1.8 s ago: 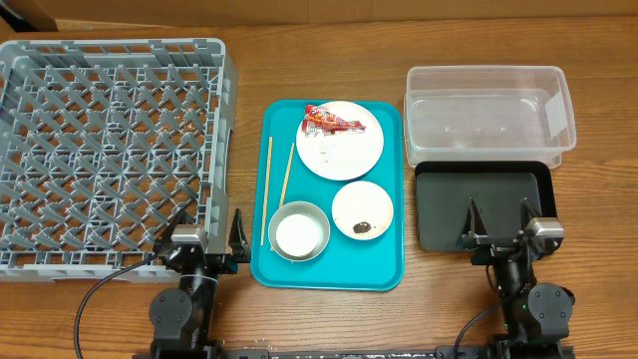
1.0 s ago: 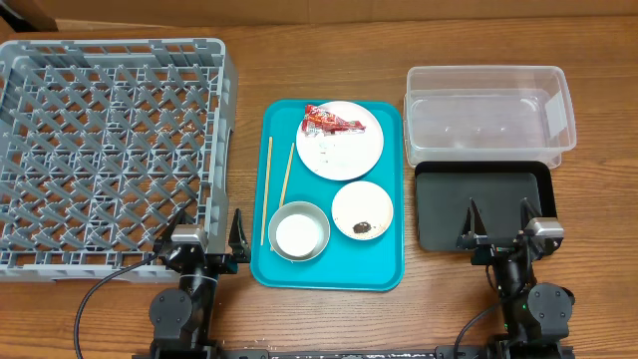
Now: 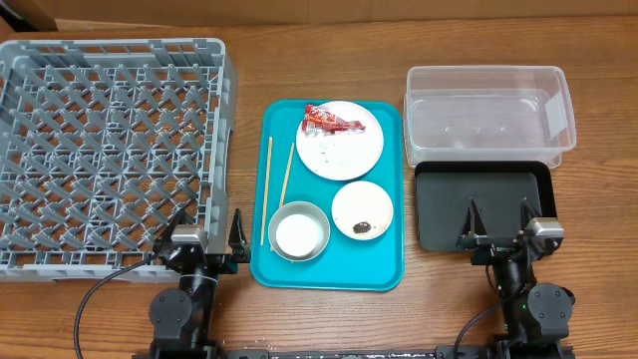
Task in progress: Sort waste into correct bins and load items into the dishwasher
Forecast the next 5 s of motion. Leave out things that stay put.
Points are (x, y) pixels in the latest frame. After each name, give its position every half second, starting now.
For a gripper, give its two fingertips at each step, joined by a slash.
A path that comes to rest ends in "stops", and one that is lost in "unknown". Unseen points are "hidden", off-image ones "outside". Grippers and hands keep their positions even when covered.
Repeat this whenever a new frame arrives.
crumpled white napkin: (332, 149) (332, 149) (332, 149) (332, 149) (332, 149) (332, 148) (355, 128) (436, 122) hidden (443, 131) (443, 131)
red wrapper: (332, 121) (332, 121) (332, 121) (332, 121) (332, 121) (332, 121) (332, 121) (332, 121) (332, 121) (328, 120) (352, 69)
robot's left gripper: (186, 211)/(237, 211) (182, 220)/(234, 218) (176, 220)/(231, 214) (173, 221)/(228, 213) (142, 224)/(196, 205) stops
robot's right gripper: (470, 201)/(521, 202) (472, 198)/(524, 197) (461, 177)/(512, 179) (431, 135)/(475, 132) (340, 131)/(385, 120) (331, 156)/(358, 152) (364, 112)/(367, 112) (430, 100)/(459, 106) (333, 130)/(361, 109) (335, 145)/(358, 126) (370, 106)/(370, 105)

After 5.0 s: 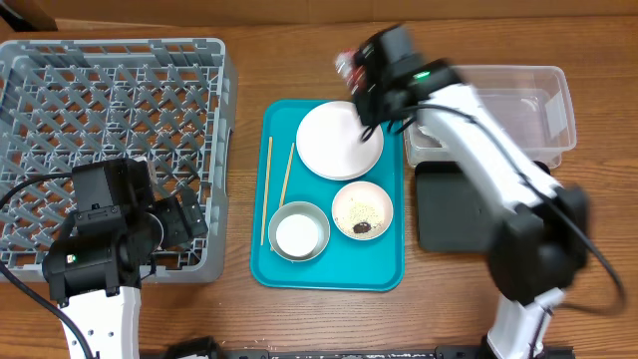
red wrapper: (352, 69) (426, 99) (484, 123) stops
pink bowl: (362, 209) (362, 209) (362, 209) (362, 209) (365, 213) (373, 217) (401, 197) (434, 188) (465, 189) (492, 187) (469, 189)
white rice: (361, 214) (361, 214) (361, 214) (361, 214) hidden (372, 222) (404, 202) (446, 200) (467, 212) (478, 217) (480, 217)
brown food scrap: (362, 227) (362, 227) (362, 227) (362, 227) hidden hidden (427, 199) hidden hidden (495, 233) (495, 233)
robot's right gripper: (370, 106)/(370, 105) (450, 111)/(468, 126) (432, 144)/(463, 148) (344, 225)/(360, 217) (342, 233)/(350, 230) (348, 230)/(349, 230) (380, 187)/(380, 187) (426, 176)/(427, 176) (475, 182)/(475, 183) (508, 177)/(508, 177) (500, 175)/(500, 175)

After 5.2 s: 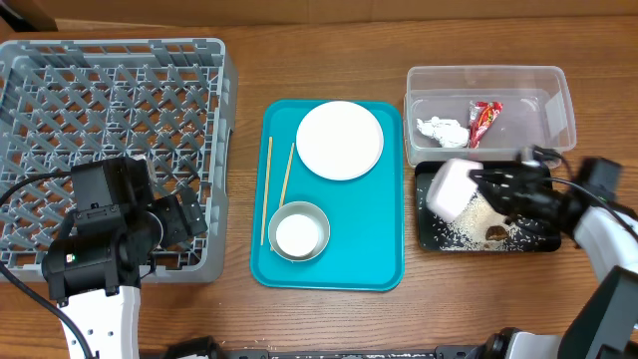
pink bowl: (454, 189) (387, 157) (352, 144) (339, 142) stops
white cup: (297, 234) (297, 234) (297, 234) (297, 234) (300, 234) (304, 233) (316, 184) (307, 146) (300, 150) (268, 153) (215, 165)
robot's left gripper: (144, 227)/(197, 208) (144, 227)/(198, 208) (144, 228)/(198, 208) (144, 228)/(198, 208) (145, 227)/(199, 208) (147, 227)/(200, 208) (192, 192)/(239, 182) (308, 143)/(324, 167) (322, 149)/(326, 169) (315, 146)/(323, 162) (205, 181)/(228, 174)
robot's right gripper: (460, 176)/(460, 177) (374, 156)/(375, 156) (332, 153)/(333, 153) (332, 174)/(348, 164) (308, 195)/(338, 181) (316, 233)/(321, 231) (342, 174)/(342, 174) (324, 153)/(324, 153) (323, 157)/(323, 157) (320, 156)/(326, 160) (395, 154)/(423, 165)

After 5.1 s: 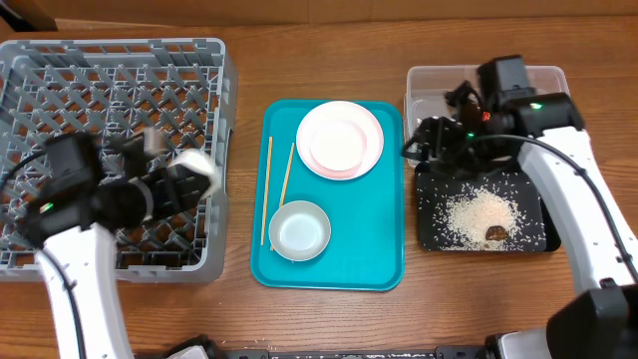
white cup: (195, 173) hidden (128, 211) hidden (132, 209) stops
grey bowl: (299, 230) (299, 230) (299, 230) (299, 230) (299, 230) (296, 225) (275, 206) (174, 136) (149, 107) (142, 114) (130, 136)
robot's left gripper: (180, 194)/(205, 183) (111, 238)/(141, 216) (115, 232)/(150, 205) (127, 200)/(173, 173) (262, 189)/(311, 196) (316, 239)/(330, 244) (314, 216)/(314, 216) (191, 129)/(192, 129) (158, 102)/(158, 102) (151, 111)/(151, 111) (118, 155)/(128, 130)
robot's right gripper: (407, 157)/(437, 168) (434, 159)/(469, 168) (434, 161)/(470, 171) (430, 166)/(477, 179) (471, 162)/(517, 184) (472, 164)/(518, 186) (472, 165)/(518, 187) stops

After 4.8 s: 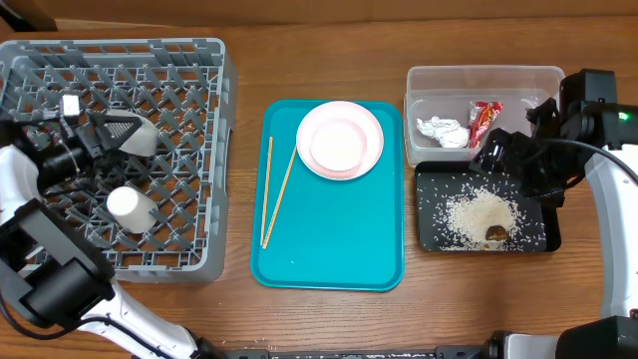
pink bowl: (338, 143) (338, 143) (338, 143) (338, 143) (321, 133) (235, 85) (189, 84) (165, 104) (159, 117) stops
grey bowl: (131, 133) (129, 144) (129, 144) (129, 144) (129, 144) (129, 144) (129, 144) (128, 144) stops
robot's left gripper: (132, 141)/(139, 121) (111, 145)/(139, 119) (284, 109)/(326, 123) (352, 150)/(369, 160) (353, 151)/(353, 151) (256, 77)/(256, 77) (181, 80)/(181, 80) (137, 96)/(132, 86) (110, 102)/(122, 84) (203, 143)/(250, 131) (273, 187)/(319, 189)
robot's right gripper: (471, 169)/(518, 192) (471, 170)/(518, 193) (482, 172)/(531, 195) (482, 172)/(531, 195) (482, 173)/(531, 196) (483, 173)/(532, 197) (482, 176)/(532, 200) stops

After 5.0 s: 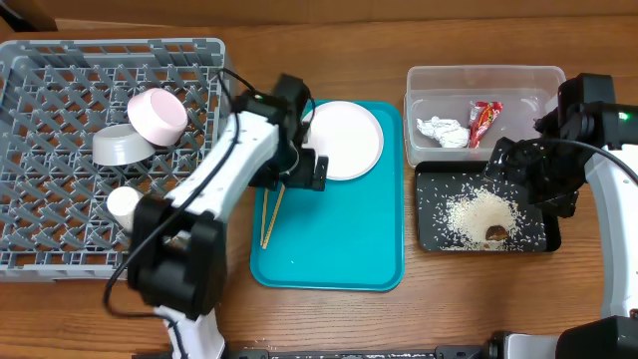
wooden chopstick: (280, 196) (285, 199) (275, 189) (234, 155) (208, 170) hidden hidden hidden hidden hidden hidden
wooden chopstick: (266, 190) (266, 190) (266, 190) (266, 190) (266, 190) (266, 190) (267, 191) (268, 189) (204, 158) hidden hidden
robot's left gripper: (273, 187)/(319, 189) (281, 203)/(300, 204) (287, 205)/(287, 205) (235, 157)/(236, 157) (188, 160)/(209, 156) (258, 165)/(293, 164) (264, 199)/(296, 197) (277, 207)/(277, 206) (203, 156)/(204, 156) (205, 162)/(233, 158) (337, 138)/(371, 155)

